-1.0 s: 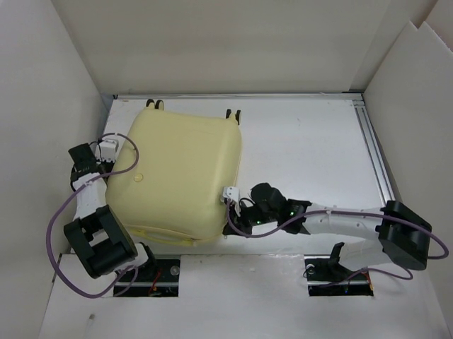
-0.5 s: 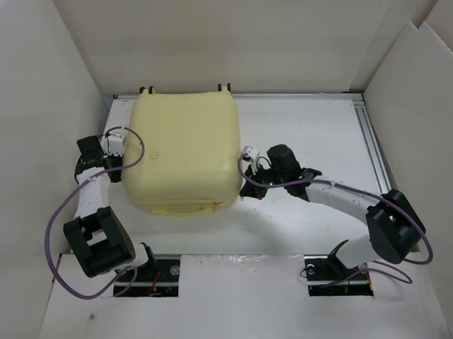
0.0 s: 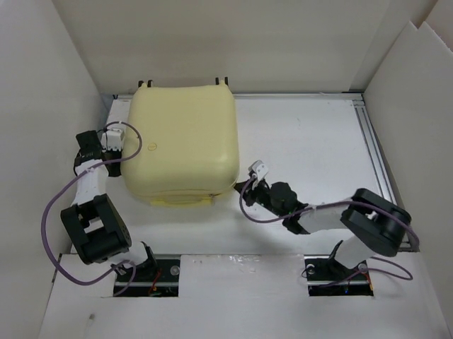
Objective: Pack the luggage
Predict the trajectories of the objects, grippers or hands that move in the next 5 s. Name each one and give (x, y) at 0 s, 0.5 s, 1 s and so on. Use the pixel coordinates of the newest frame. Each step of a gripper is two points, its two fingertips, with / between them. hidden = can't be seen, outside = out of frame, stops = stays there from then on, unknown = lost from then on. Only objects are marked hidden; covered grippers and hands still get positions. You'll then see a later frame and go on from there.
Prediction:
pale yellow hard-shell suitcase: (181, 143) (175, 140) (174, 132) (173, 122) stops
robot's left gripper: (122, 172)/(123, 172) (111, 166)/(113, 166) (171, 170)/(174, 180) (174, 202)/(174, 216) (176, 183)/(179, 197) (175, 199)/(175, 200) (173, 196)/(173, 201) (169, 192)/(171, 202) (174, 181)/(179, 196) (173, 179)/(178, 194) (173, 181)/(174, 184)
robot's right gripper: (230, 187)/(230, 187) (226, 185)/(226, 185) (222, 183)/(222, 183) (230, 157)/(230, 157) (230, 158)/(230, 158) (217, 174)/(229, 160) (204, 178)/(215, 171) (203, 172)/(204, 171) (204, 172)/(204, 172) (206, 173)/(206, 173) (212, 174)/(212, 174)

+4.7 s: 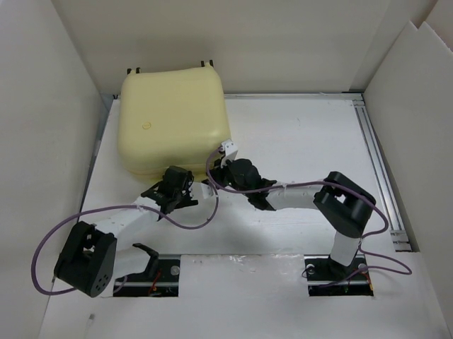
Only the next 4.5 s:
robot's left gripper: (173, 179)/(177, 195) (173, 180)/(174, 184) (172, 179)/(173, 183) (172, 179)/(173, 183) (172, 180)/(173, 183) (172, 180)/(173, 183) (174, 179)/(175, 182) (169, 172)/(177, 197) (79, 138)/(111, 148) (70, 165)/(101, 164)
robot's right gripper: (206, 173)/(206, 173) (220, 170)/(220, 170) (257, 156)/(257, 156) (219, 178)/(228, 169) (213, 172)/(217, 169) (221, 168)/(221, 168) (236, 160)/(236, 160) (251, 155)/(270, 149) (292, 137)/(317, 136) (317, 146)/(346, 149)

